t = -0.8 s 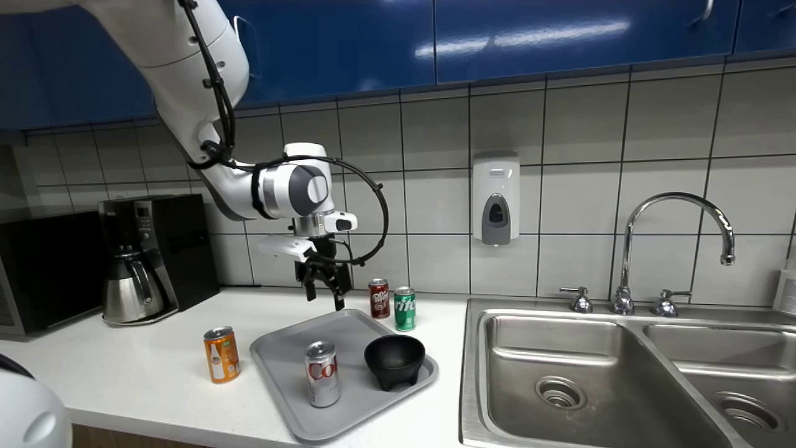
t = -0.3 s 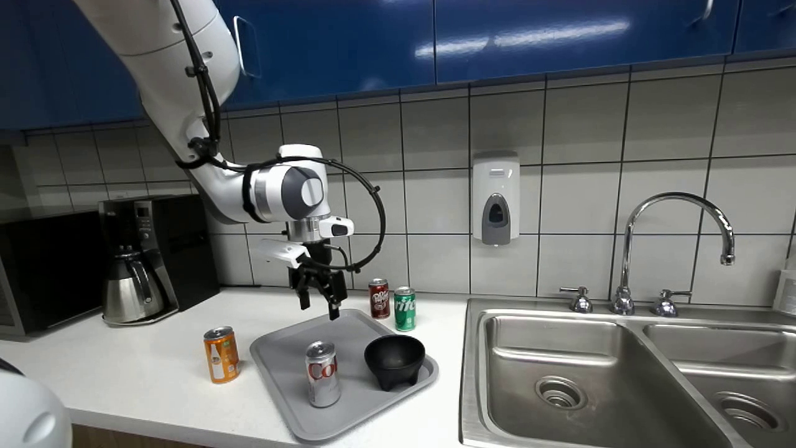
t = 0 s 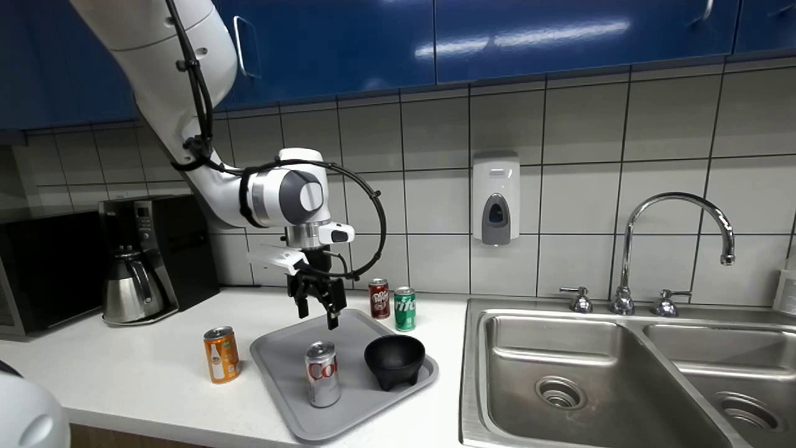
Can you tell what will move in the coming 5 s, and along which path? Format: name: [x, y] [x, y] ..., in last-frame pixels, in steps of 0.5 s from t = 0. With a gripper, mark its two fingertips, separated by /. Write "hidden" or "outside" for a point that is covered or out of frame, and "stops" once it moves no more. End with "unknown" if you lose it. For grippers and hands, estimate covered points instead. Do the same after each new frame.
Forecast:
silver Diet Coke can: [322, 375] [322, 375] [322, 375] [322, 375] [322, 375] [320, 375] [318, 372] [315, 368] [308, 354] [293, 348] [277, 349]
gripper: [334, 327]/[305, 318] [349, 335]/[321, 324] [356, 348]/[327, 336] [352, 356]/[322, 344] [338, 362]/[307, 350] [332, 364]/[301, 353] [326, 369]/[305, 361] [325, 365]/[304, 357] [321, 348]/[299, 341] [305, 343]/[282, 337] [290, 343]/[266, 338]

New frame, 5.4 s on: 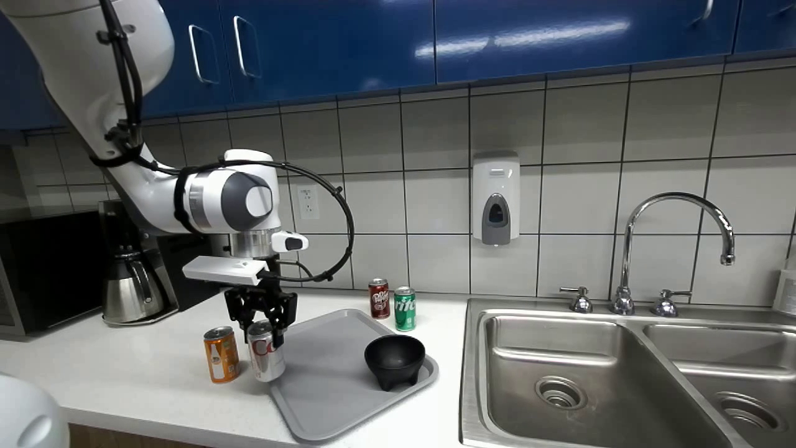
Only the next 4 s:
silver Diet Coke can: [266, 351] [249, 360] [240, 366] [236, 373] [236, 378] stops
gripper: [279, 344]/[252, 341] [263, 351]/[234, 350] [253, 357]/[224, 356] [250, 363]/[220, 363] [254, 364]/[216, 364] [258, 359]/[213, 359] [258, 342]/[213, 342] [254, 338]/[205, 340] [247, 340]/[194, 343]

